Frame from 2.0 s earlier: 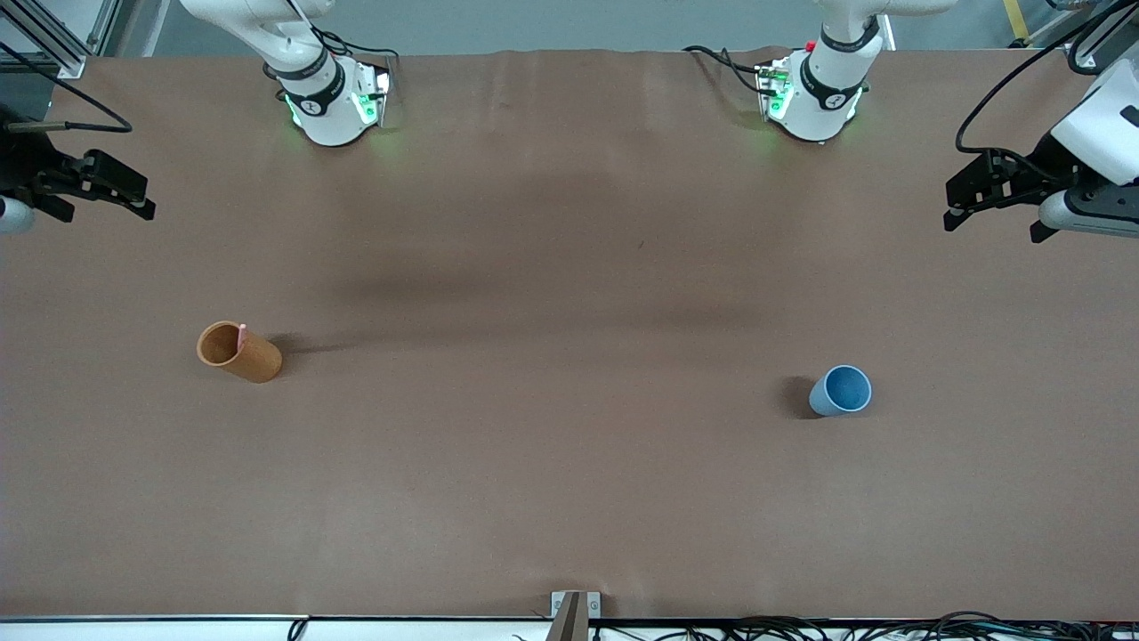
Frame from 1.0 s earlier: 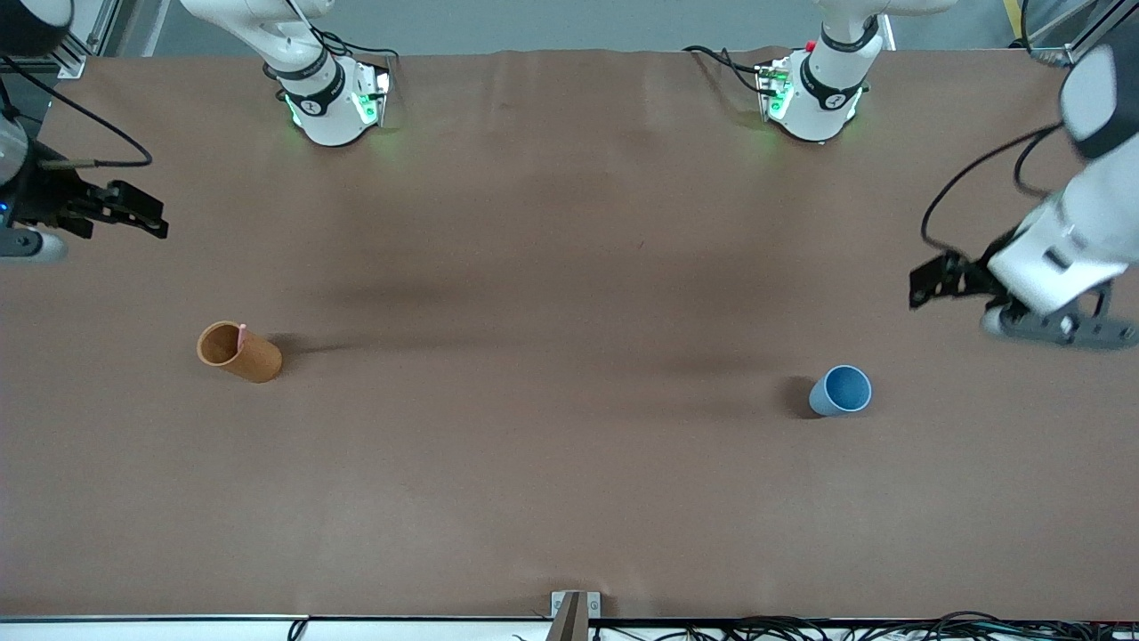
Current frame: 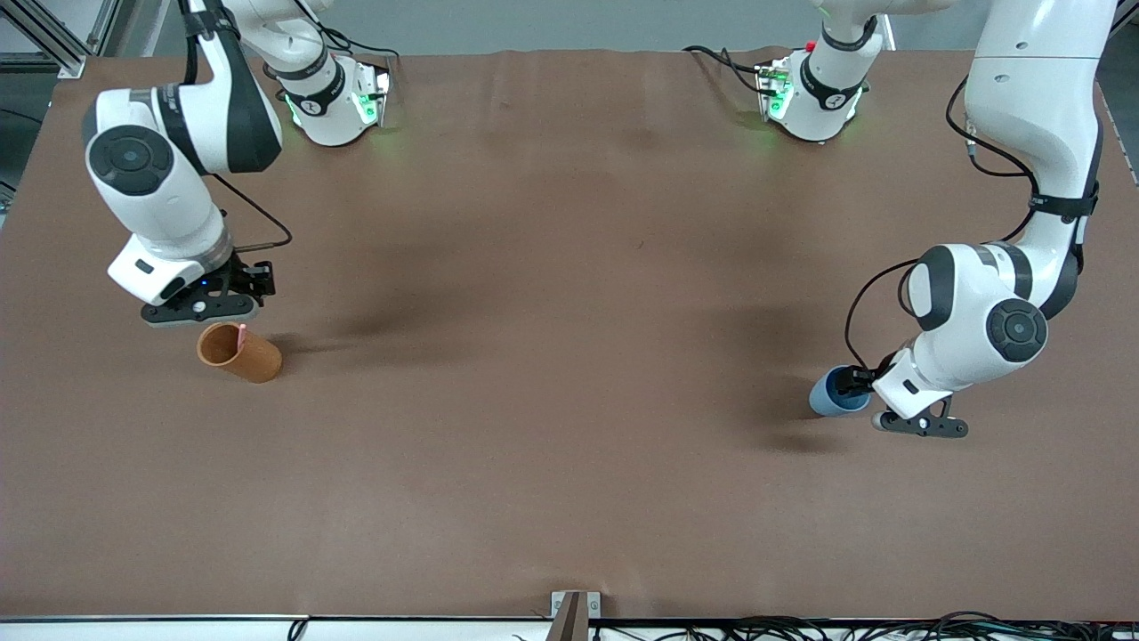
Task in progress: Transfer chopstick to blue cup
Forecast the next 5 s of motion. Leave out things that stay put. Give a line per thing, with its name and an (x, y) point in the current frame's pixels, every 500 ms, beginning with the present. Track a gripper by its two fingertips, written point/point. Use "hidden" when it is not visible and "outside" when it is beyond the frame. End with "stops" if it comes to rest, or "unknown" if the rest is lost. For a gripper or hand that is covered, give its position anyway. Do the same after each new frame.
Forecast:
blue cup: (840, 392) (839, 392) (805, 390) (651, 340) (605, 322) stops
pink chopstick: (242, 342) (242, 342) hidden hidden hidden hidden hidden (199, 312) (202, 295) (340, 271) (488, 270)
robot's left gripper: (842, 389)/(887, 393) (855, 391)/(863, 392) (831, 394)/(834, 394) (669, 334)/(672, 334) (621, 314)/(624, 314) (622, 321)/(626, 320) (622, 325)/(658, 318) (784, 329)/(846, 327) (873, 290)/(944, 298) (925, 260)/(1001, 270) (942, 227)/(1021, 239)
robot's right gripper: (209, 306)/(256, 302) (219, 325)/(254, 322) (236, 336)/(270, 334) (214, 330)/(247, 330) (219, 331)/(240, 331) (219, 331)/(238, 331) (221, 333)/(228, 333) (189, 319)/(196, 319) (140, 273)/(146, 272) (284, 236)/(290, 236) (482, 236)/(488, 237)

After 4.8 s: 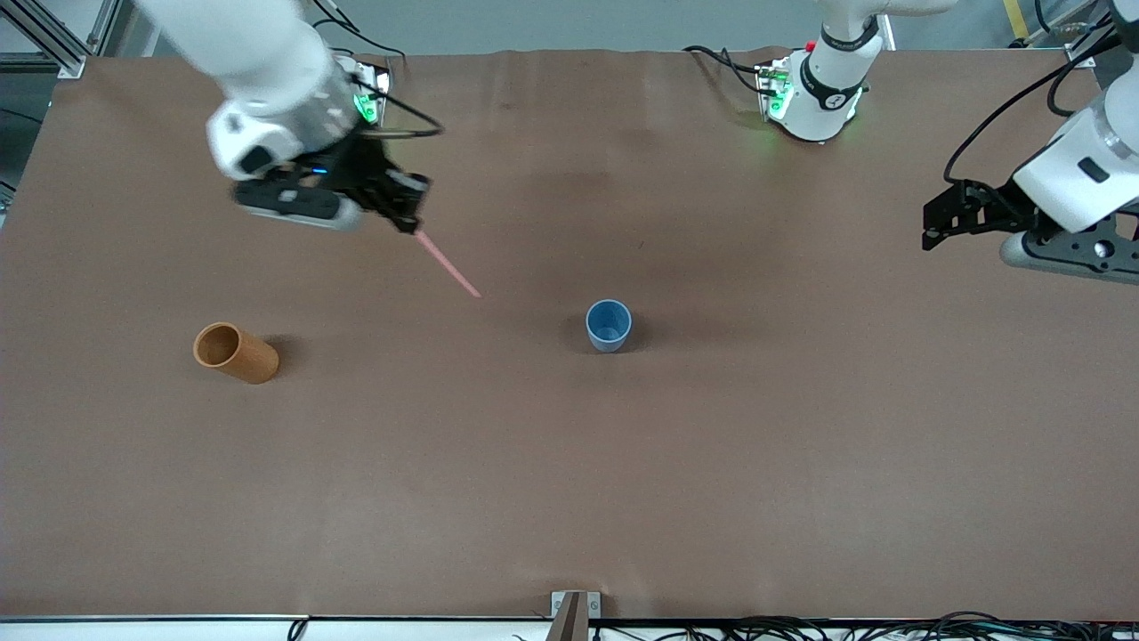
pink chopstick: (445, 262) (562, 283) (589, 289) (603, 294) (592, 304) stops
robot's left gripper: (929, 242)/(1006, 254) (945, 223)/(1024, 235) stops
robot's right gripper: (412, 228)/(418, 229) (544, 250)/(550, 252) (575, 257)/(581, 259) (595, 260)/(601, 261) (583, 276)/(603, 280) (476, 276)/(538, 291) (274, 263)/(342, 277) (164, 225)/(232, 236) (47, 223)/(119, 233) outside/(56, 210) outside/(75, 227)

